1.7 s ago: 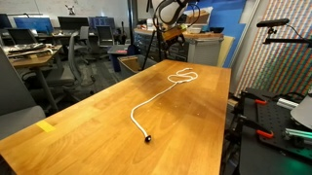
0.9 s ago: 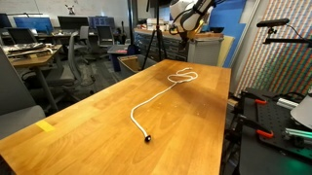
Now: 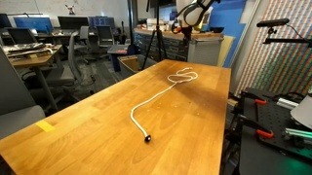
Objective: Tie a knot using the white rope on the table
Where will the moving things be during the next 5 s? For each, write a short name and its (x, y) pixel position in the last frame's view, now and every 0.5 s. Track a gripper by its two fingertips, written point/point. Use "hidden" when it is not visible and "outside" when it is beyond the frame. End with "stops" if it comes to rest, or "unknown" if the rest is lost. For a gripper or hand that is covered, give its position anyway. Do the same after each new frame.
gripper: (189, 40)/(187, 48) (192, 37)/(194, 43) (190, 39)/(194, 45) (190, 56)/(198, 60) (207, 57)/(221, 59) (217, 58)/(232, 61) (214, 78)/(234, 78) (196, 72)/(220, 73) (186, 71)/(205, 76) (177, 69)/(194, 76) (171, 69)/(185, 76)

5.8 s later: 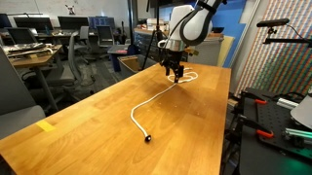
white rope: (165, 93) (165, 93) (165, 93) (160, 96) (143, 104) (130, 93) (111, 65) (110, 38) (144, 38) (158, 51) (166, 79)
gripper: (167, 76)/(176, 83) (170, 79)/(177, 85) (172, 82)/(177, 86) (169, 87)/(169, 88) (153, 81)/(154, 81) (124, 47)/(125, 48) outside outside outside outside (175, 25)/(175, 28)

